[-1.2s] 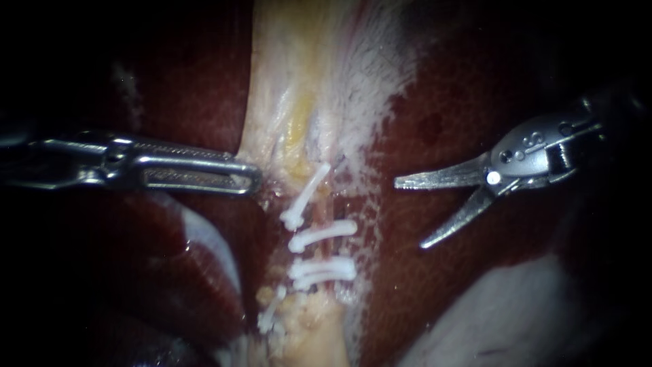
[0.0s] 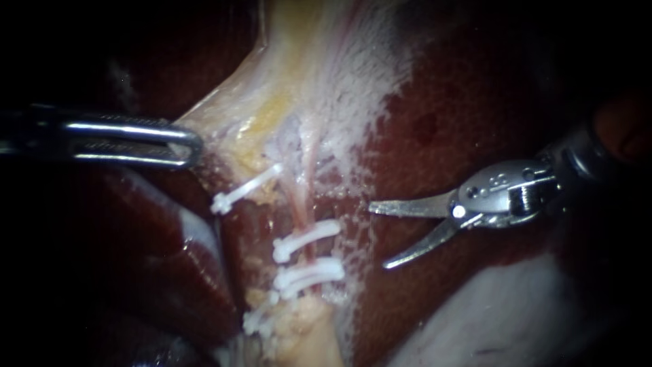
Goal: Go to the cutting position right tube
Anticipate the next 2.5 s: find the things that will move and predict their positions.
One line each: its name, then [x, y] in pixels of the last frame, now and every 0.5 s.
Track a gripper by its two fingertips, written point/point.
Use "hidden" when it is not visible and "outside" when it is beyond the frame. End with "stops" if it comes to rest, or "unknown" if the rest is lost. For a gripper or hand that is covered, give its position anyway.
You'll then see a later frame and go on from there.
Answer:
right gripper: [370, 207]/[385, 266] [352, 215]/[367, 270] [333, 224]/[349, 273] [317, 231]/[331, 277] [309, 236]/[312, 280] [300, 240]/[292, 284]

